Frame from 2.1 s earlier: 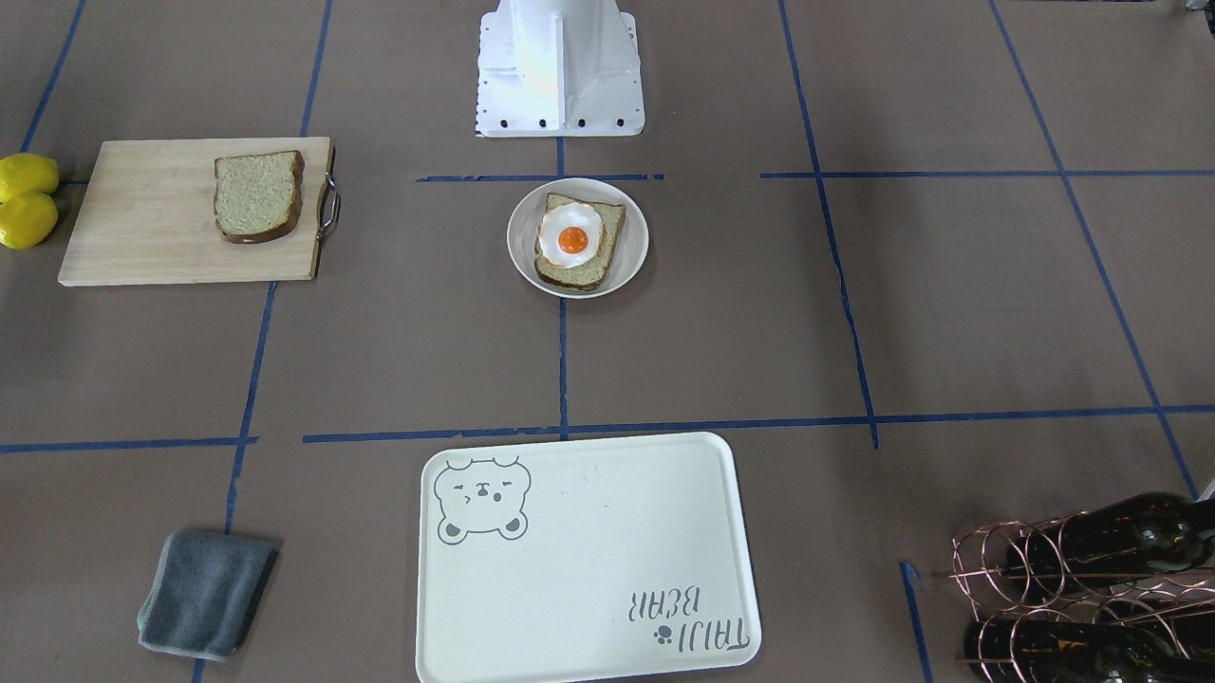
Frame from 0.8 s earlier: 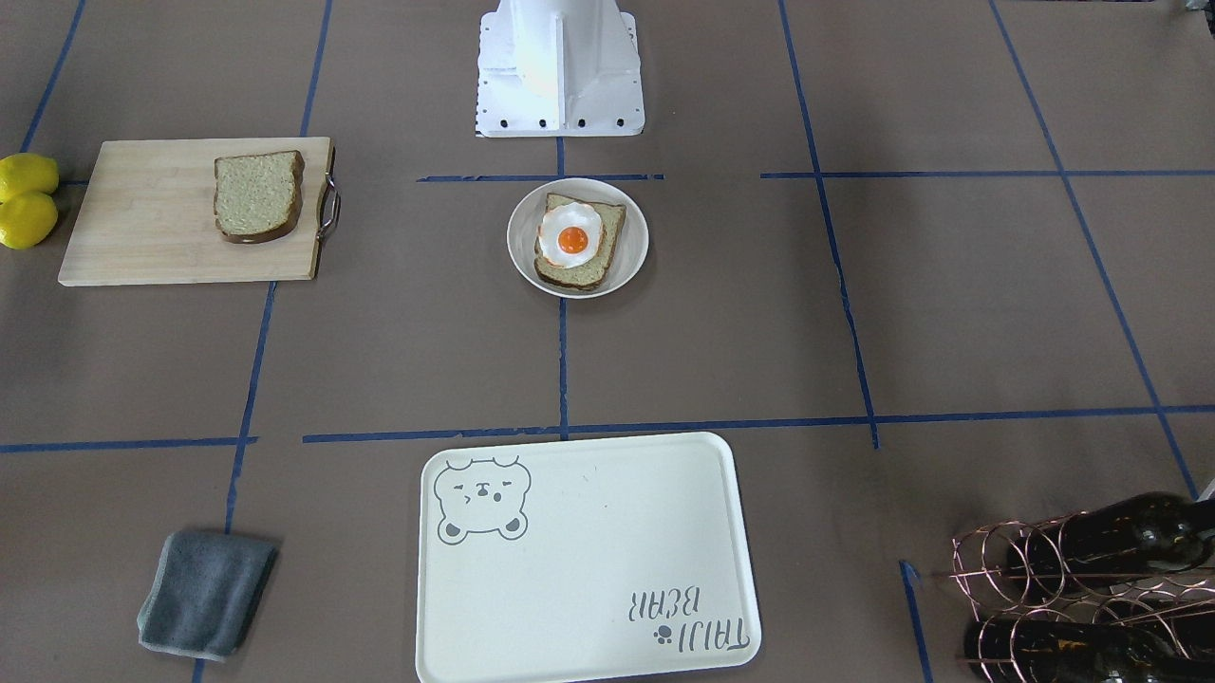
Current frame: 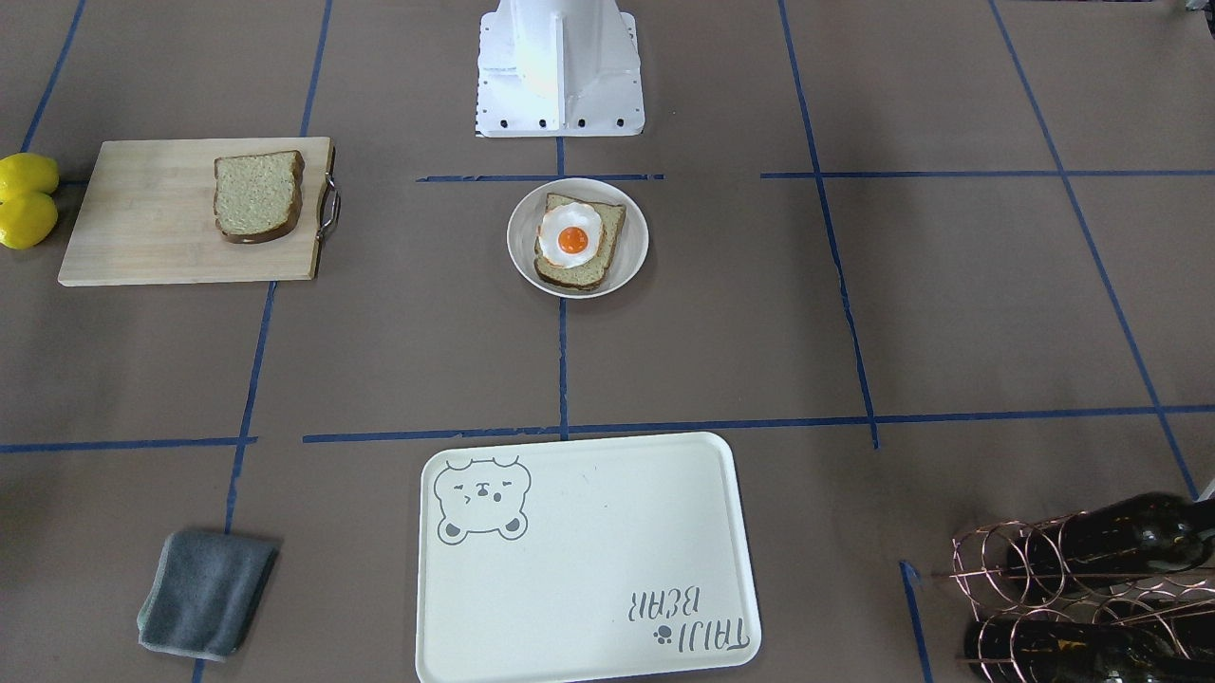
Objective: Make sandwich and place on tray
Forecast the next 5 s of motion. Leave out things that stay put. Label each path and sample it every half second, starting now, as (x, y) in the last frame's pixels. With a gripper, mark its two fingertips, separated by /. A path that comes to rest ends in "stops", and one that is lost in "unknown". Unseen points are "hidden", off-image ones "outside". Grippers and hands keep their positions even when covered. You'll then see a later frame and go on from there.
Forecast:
bread slice: (258, 195) (258, 195) (258, 195) (258, 195) (258, 195) (258, 195) (258, 195) (258, 195) (260, 189) (261, 184) (317, 187)
robot's right gripper: outside (119, 219)/(52, 245) (215, 197)/(154, 218) (244, 190)/(190, 206) (238, 195)/(195, 206) (236, 196)/(200, 206) (239, 195)/(213, 202) (232, 196)/(224, 199) (234, 190)/(228, 192) (228, 184)/(225, 185) (240, 173)/(237, 174)

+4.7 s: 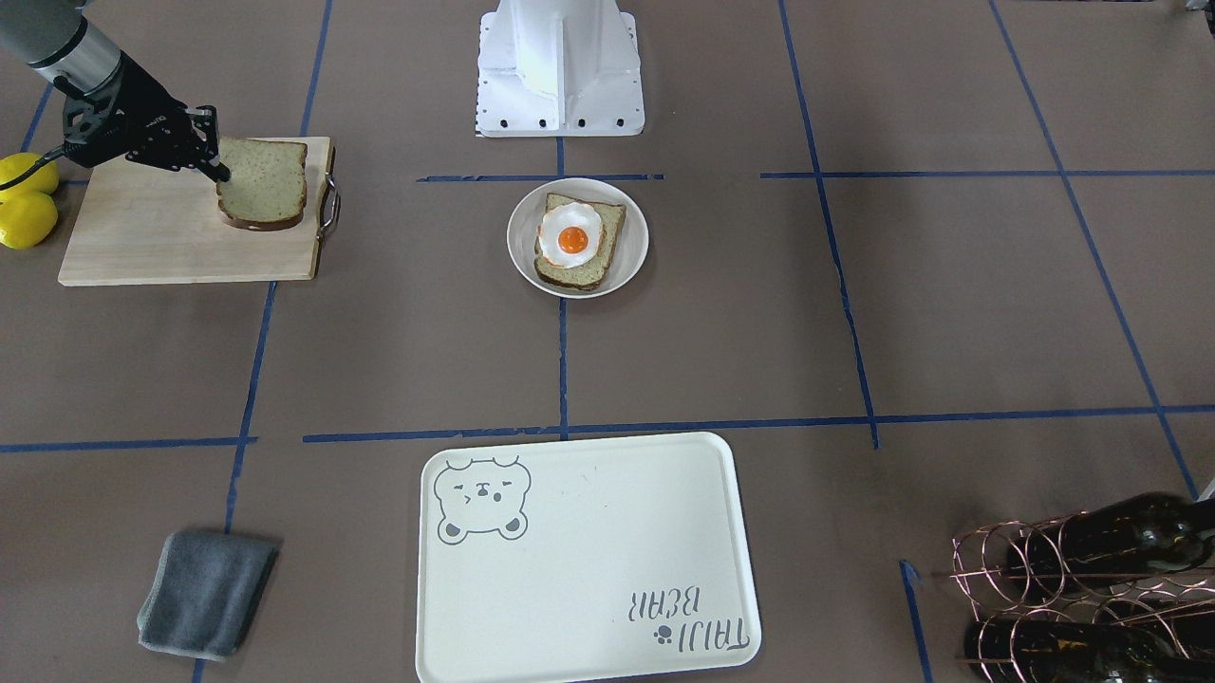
bread slice: (262, 182) (349, 189) (435, 196) (522, 203) (545, 212) (566, 221) (581, 228) stops
robot's right gripper: (226, 179)/(224, 180) (260, 173)/(258, 174) (356, 197)/(354, 198) (483, 197)/(481, 198) (539, 195)/(536, 195) (540, 208)/(537, 209) (546, 219)/(543, 219) (552, 220)/(529, 225) (524, 226)/(464, 235) (402, 257)/(332, 272) (134, 249)/(51, 279)

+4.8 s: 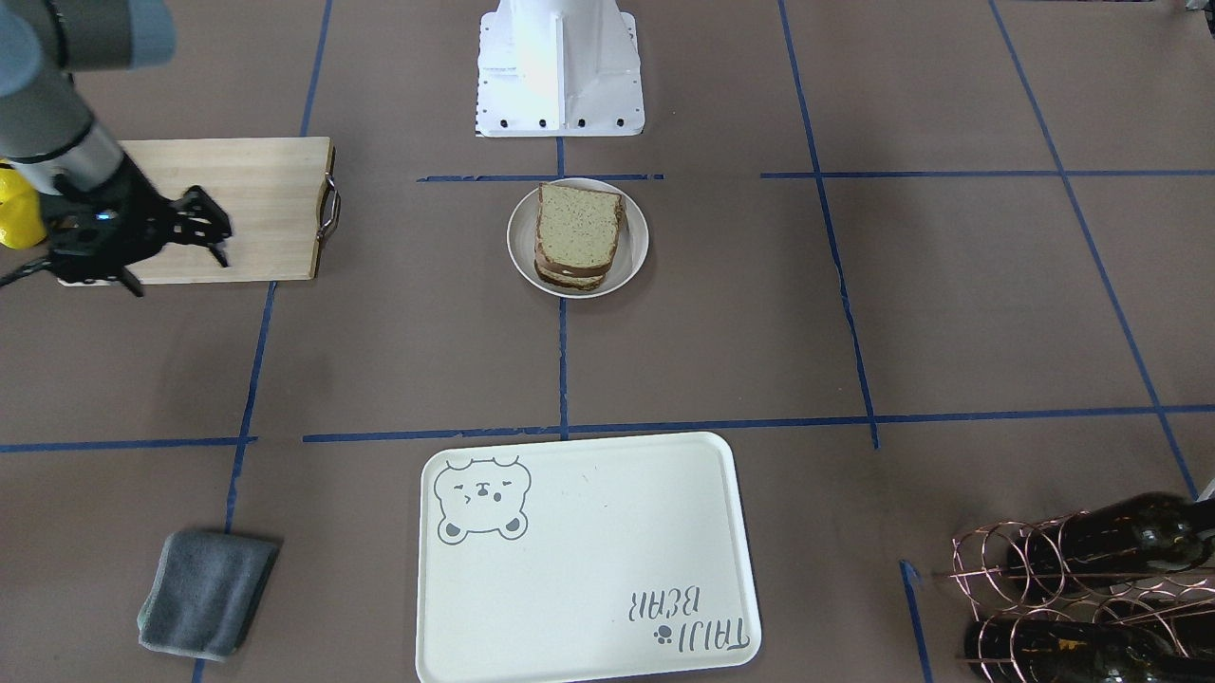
bread slice: (579, 230) (579, 230) (579, 230) (579, 230) (579, 230) (579, 230) (579, 230) (577, 230) (574, 230) (572, 231) (584, 256)
white plate: (577, 237) (577, 237) (577, 237) (577, 237) (577, 237) (577, 237) (577, 237) (576, 238) (575, 239) (573, 241) (587, 267)
bread slice: (579, 243) (579, 243) (579, 243) (579, 243) (579, 243) (579, 243) (579, 243) (578, 243) (577, 243) (575, 245) (589, 271)
robot's left gripper: outside outside (1176, 263)/(1109, 223) (981, 255)/(925, 225) (803, 242)/(748, 225) (698, 240)/(640, 232) (667, 253)/(624, 249) (650, 253)/(622, 250) (639, 249)/(628, 247) stops
robot's right gripper: (242, 261)/(164, 286) outside outside stops

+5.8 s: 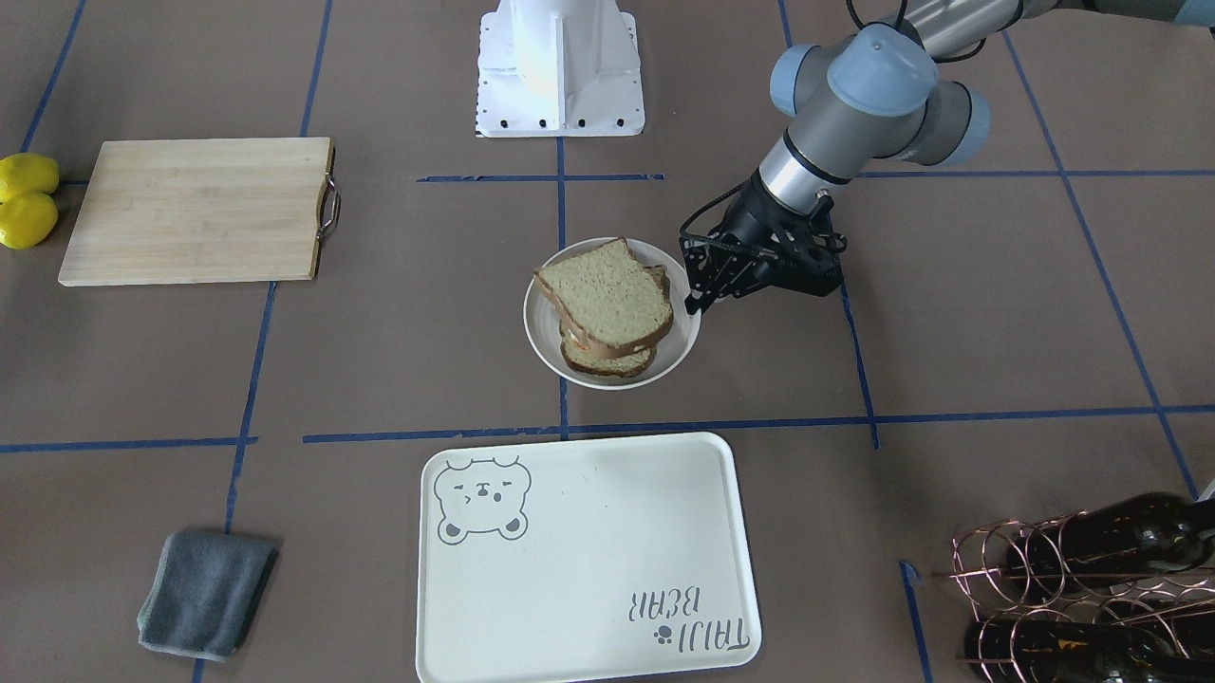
bread slice: (606, 298) (591, 380) (577, 462) (572, 510) (575, 529) (579, 546) stops
white plate: (611, 313) (600, 394) (588, 475) (588, 523) (597, 541) (606, 558) stops
bread slice: (613, 317) (602, 399) (590, 481) (589, 529) (598, 547) (606, 563) stops
robot's left gripper: (687, 316)/(684, 316) (683, 415)/(680, 414) (669, 488)/(666, 488) (673, 528)/(670, 528) (680, 544)/(677, 544) (692, 555)/(673, 555) (709, 553)/(638, 550) (724, 507)/(649, 497) (843, 416)/(767, 392) (1046, 374)/(956, 350) outside/(1149, 290)

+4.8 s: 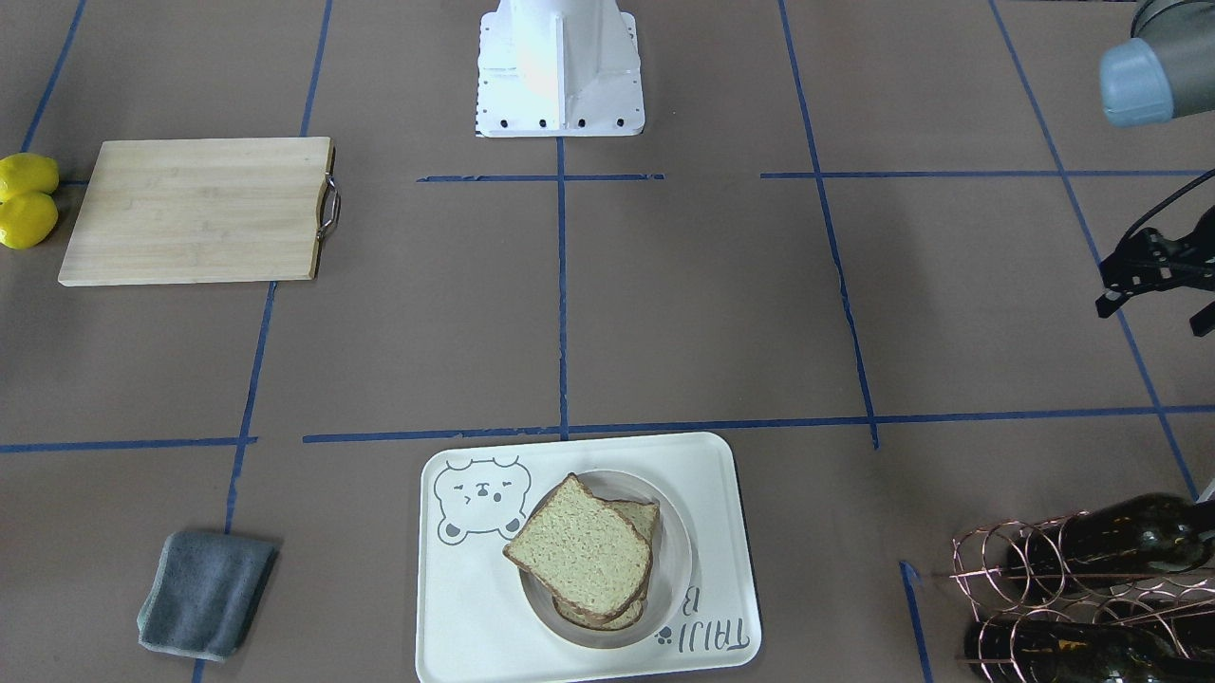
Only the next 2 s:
robot's left gripper: (1187, 333)/(1098, 316) outside/(1179, 245) outside/(1213, 197) outside outside

